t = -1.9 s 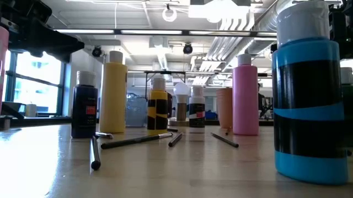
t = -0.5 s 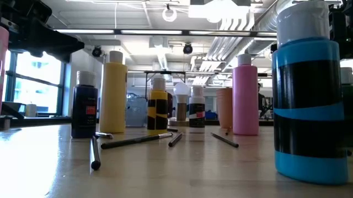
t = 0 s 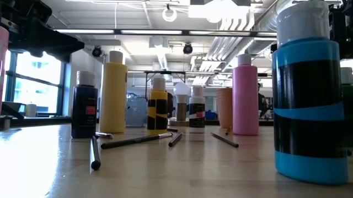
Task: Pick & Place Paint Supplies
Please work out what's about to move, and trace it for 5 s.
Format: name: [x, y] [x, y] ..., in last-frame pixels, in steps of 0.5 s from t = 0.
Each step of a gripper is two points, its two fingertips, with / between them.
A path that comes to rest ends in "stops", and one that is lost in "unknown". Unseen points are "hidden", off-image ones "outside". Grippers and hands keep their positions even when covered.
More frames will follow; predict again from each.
robot's left gripper: [84, 46]/[78, 42] [84, 46]/[78, 42] [84, 46]/[78, 42] [84, 46]/[78, 42] [84, 46]/[78, 42] [84, 46]/[78, 42] [84, 46]/[78, 41] [87, 51]/[82, 48] [97, 48]/[89, 40] [106, 53]/[100, 47] [120, 55]/[115, 49]

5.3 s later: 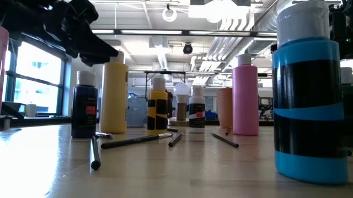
robot's left gripper: [122, 62]/[119, 55] [126, 65]/[124, 59] [127, 65]/[124, 58] [126, 64]/[125, 59] [126, 65]/[124, 59] [126, 65]/[124, 59] [126, 65]/[125, 59] [128, 60]/[127, 54] [131, 56]/[131, 51] [128, 65]/[127, 59] [127, 69]/[127, 62]

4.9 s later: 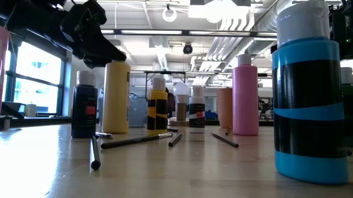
tall pale yellow paint bottle: [117, 93] [117, 93] [117, 93] [117, 93] [119, 82] [125, 54] [128, 60] [124, 79] [126, 95] [128, 100] [129, 101]
robot's left gripper: [127, 67]/[126, 61] [129, 70]/[129, 64] [130, 68]/[129, 64] [130, 67]/[130, 63] [130, 55]/[129, 50] [137, 16]/[139, 14] [136, 45]/[139, 44] [126, 65]/[129, 63] [131, 80]/[134, 79] [132, 85]/[136, 84] [133, 86]/[136, 84]

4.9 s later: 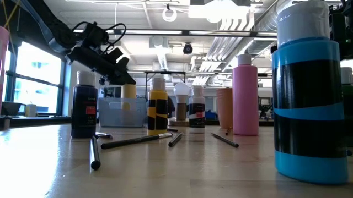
robot's left gripper: [133, 86]/[136, 84] [132, 85]/[138, 83] [139, 74]/[144, 70] [145, 61]/[149, 56] [145, 63]/[148, 56] [139, 51]/[141, 44] [118, 30]/[118, 22] [89, 16]/[73, 3] [89, 24]/[76, 10] [95, 30]/[82, 17] [93, 26]/[77, 11]

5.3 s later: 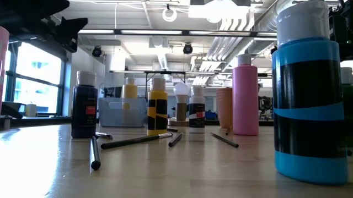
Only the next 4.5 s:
robot's left gripper: [88, 21]/[69, 4] [57, 2]/outside [35, 14]/outside [30, 5]/outside [22, 5]/outside [17, 14]/outside [6, 11]/outside [4, 11]/outside outside outside

